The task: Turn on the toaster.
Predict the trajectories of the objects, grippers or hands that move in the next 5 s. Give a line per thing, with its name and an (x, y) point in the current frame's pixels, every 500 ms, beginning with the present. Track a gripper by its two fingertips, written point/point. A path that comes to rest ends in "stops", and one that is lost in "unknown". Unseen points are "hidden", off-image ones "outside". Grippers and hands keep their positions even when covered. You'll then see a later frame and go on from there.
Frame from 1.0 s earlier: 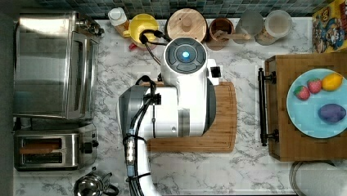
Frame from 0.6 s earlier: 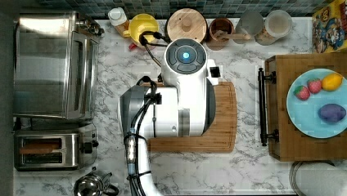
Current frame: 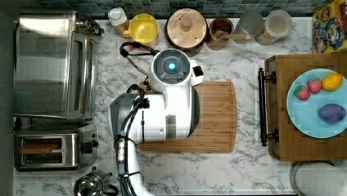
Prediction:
gripper: (166, 93)/(161, 91) (135, 116)/(130, 115) (105, 131)/(100, 131) (99, 143)/(94, 144) (98, 151)/(92, 153) (96, 153)/(92, 154) (91, 150)/(85, 151) (91, 150)/(86, 150) (92, 146)/(87, 145) stops

